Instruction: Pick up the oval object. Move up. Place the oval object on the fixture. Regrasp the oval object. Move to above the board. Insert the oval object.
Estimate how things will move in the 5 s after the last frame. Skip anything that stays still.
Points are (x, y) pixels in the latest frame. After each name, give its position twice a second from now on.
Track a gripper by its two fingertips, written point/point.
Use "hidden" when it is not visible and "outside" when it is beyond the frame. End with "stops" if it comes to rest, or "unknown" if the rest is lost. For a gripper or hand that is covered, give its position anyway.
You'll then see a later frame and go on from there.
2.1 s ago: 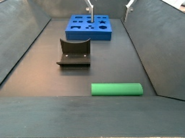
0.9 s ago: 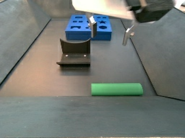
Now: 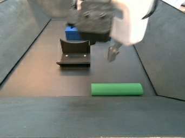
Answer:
green oval peg: (117, 89) (117, 89) (117, 89) (117, 89) (117, 86) (117, 83) (117, 81) (116, 81) (117, 78) (118, 70) (120, 60)
gripper: (93, 45)/(110, 59) (94, 52)/(104, 68) (97, 69)/(103, 88) (99, 75)/(103, 94) (99, 74)/(102, 91) (101, 74)/(103, 92) (101, 78)/(102, 86) (100, 79)/(101, 87) (100, 78)/(101, 86) (101, 69)/(102, 77) (100, 60)/(101, 68)

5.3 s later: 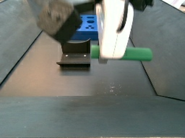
green oval peg: (121, 53) (110, 38) (100, 23) (88, 10) (77, 9) (73, 10) (74, 12) (74, 16) (75, 32) hidden hidden
gripper: (101, 51)/(102, 60) (103, 34)/(104, 42) (85, 18)/(89, 24) (73, 14)/(80, 18) (64, 14)/(73, 18) (65, 18)/(77, 20) (67, 18)/(79, 18) (69, 25)/(80, 25) (70, 42)/(80, 42) (70, 56)/(79, 56) (62, 49)/(83, 50)

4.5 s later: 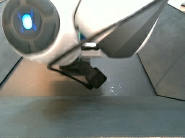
gripper: (70, 56)/(79, 56) (62, 49)/(83, 50) (59, 35)/(82, 36) (65, 32)/(89, 33) (78, 32)/(102, 33) (91, 32)/(113, 35) (95, 28)/(113, 33) (96, 30)/(111, 34) (98, 32)/(109, 33) (100, 33)/(106, 30) (102, 35)/(104, 27)

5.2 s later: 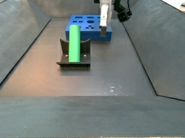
green oval peg: (75, 44) (75, 44) (75, 44) (75, 44) (75, 44) (74, 38) (72, 31) (73, 23) (83, 14) (93, 4) hidden
gripper: (103, 36)/(104, 27) (104, 36)/(105, 27) (100, 35)/(102, 27) (91, 35)/(92, 27) (85, 35)/(83, 27) (80, 35)/(77, 27) (76, 32)/(75, 28) (74, 14)/(73, 7) outside outside outside

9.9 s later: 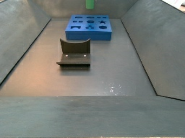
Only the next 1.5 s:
green oval peg: (90, 0) (90, 2) (91, 6) (91, 6)

